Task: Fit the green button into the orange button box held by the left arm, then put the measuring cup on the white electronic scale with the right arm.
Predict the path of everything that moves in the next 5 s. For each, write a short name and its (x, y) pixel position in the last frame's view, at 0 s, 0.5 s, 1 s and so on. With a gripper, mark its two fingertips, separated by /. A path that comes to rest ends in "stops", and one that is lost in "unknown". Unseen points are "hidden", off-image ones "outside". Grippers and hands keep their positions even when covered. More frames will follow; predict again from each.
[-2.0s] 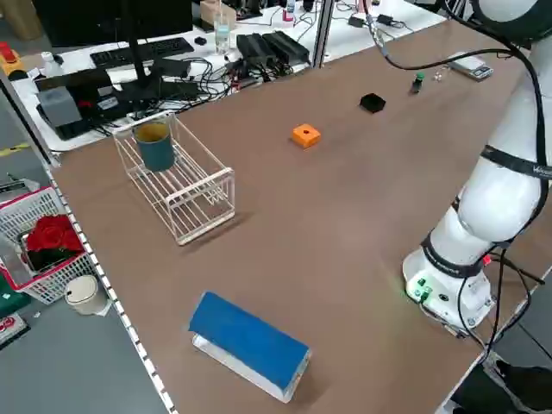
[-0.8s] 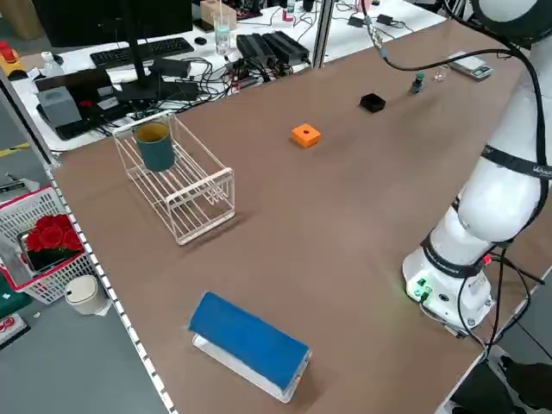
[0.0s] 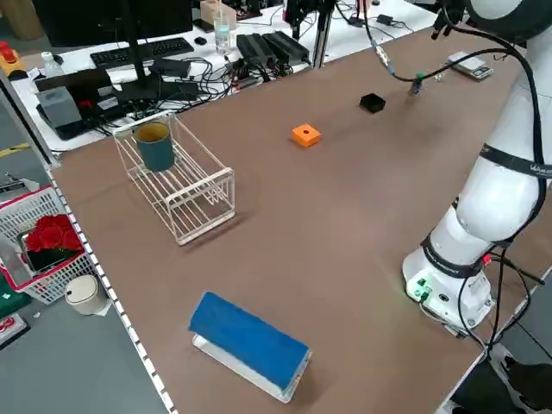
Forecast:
orange button box: (305, 135) (305, 135) (305, 135) (305, 135) (305, 135) (305, 135) (305, 135) (305, 135) (305, 131) (306, 120) (306, 108)
green push button: (417, 83) (417, 83) (417, 83) (417, 83) (417, 83) (417, 83) (409, 78) (399, 71) (391, 72) (384, 82) (377, 93)
robot's left gripper: (321, 29)/(298, 38) (328, 62)/(309, 72) (333, 91)/(318, 101) (318, 108)/(304, 119) (315, 120)/(302, 131) (314, 123)/(299, 133) (314, 123)/(299, 134) (313, 127)/(298, 137) (313, 132)/(300, 140) (312, 131)/(298, 138) (311, 109)/(297, 116)
robot's right gripper: (445, 35)/(434, 38) (434, 60)/(423, 63) (432, 67)/(420, 70) (428, 72)/(416, 75) (425, 76)/(414, 79) (421, 79)/(415, 80) (420, 75)/(415, 76) (415, 53)/(409, 54) (389, 72)/(383, 72) (382, 85)/(376, 85) (382, 89)/(376, 90)

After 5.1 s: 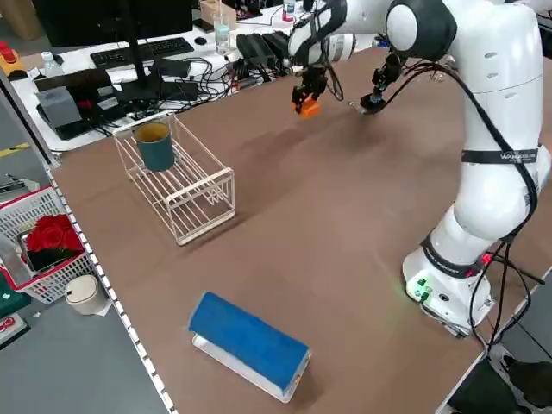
orange button box: (306, 106) (306, 86) (313, 78) (311, 78) (310, 78) (309, 78) (308, 78) (308, 77) stops
robot's left gripper: (313, 104)/(300, 111) (314, 84)/(301, 91) (321, 76)/(308, 83) (319, 76)/(305, 84) (318, 76)/(305, 83) (317, 76)/(304, 83) (315, 76)/(303, 83) (316, 75)/(303, 83) (316, 73)/(303, 81) stops

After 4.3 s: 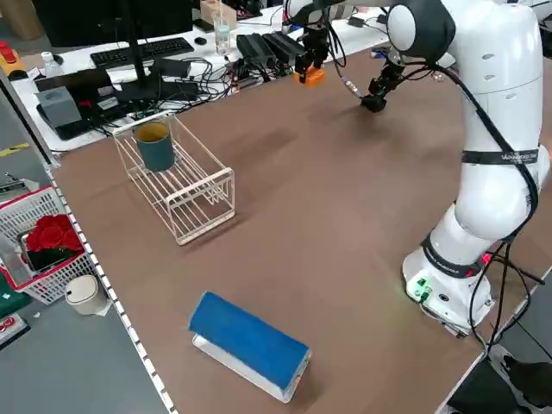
orange button box: (309, 75) (310, 74) (311, 72) (322, 67) (349, 55) (366, 65) (379, 73) (378, 77) (377, 81) (377, 85) (377, 87)
robot's left gripper: (317, 73)/(304, 81) (316, 72)/(304, 80) (317, 69)/(304, 77) (322, 65)/(309, 73) (356, 52)/(343, 60) (371, 65)/(359, 73) (383, 75)/(373, 82) (382, 78)/(372, 85) (388, 81)/(377, 87) (383, 83)/(371, 89) (385, 85)/(374, 91)
robot's right gripper: (380, 96)/(371, 98) (380, 94)/(370, 95) (385, 82)/(373, 83) (400, 57)/(383, 59) (431, 9)/(413, 10) outside outside stops

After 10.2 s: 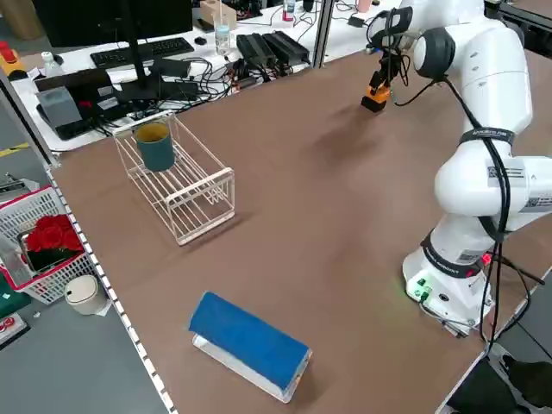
robot's left gripper: (385, 87)/(373, 95) (384, 80)/(372, 87) (380, 80)/(375, 83) (380, 82)/(380, 82) (379, 83)/(379, 83) (380, 83)/(380, 83) (379, 84)/(379, 84) (379, 88)/(379, 88) stops
robot's right gripper: outside outside outside outside (470, 23)/(458, 26) (451, 48)/(439, 51) (447, 63)/(436, 66) (443, 67)/(435, 69) stops

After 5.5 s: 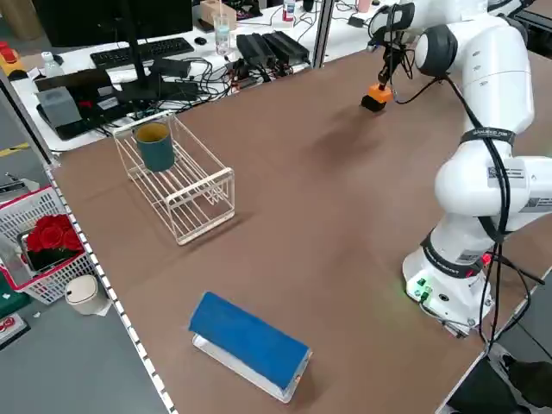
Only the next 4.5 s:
robot's left gripper: (381, 89)/(381, 89) (380, 89)/(380, 89) (380, 90)/(380, 90) (379, 89)/(379, 89) (379, 88)/(379, 89) (379, 88)/(379, 88) (379, 88)/(379, 88) (380, 87)/(379, 87) (368, 67)/(365, 69) (349, 30)/(336, 37)
robot's right gripper: (440, 69)/(439, 69) (441, 67)/(439, 67) (456, 52)/(455, 52) (474, 41)/(473, 42) (472, 42)/(472, 43) (469, 47)/(468, 48) (468, 48)/(467, 49) (470, 46)/(466, 50) (477, 39)/(469, 46) (493, 11)/(485, 17)

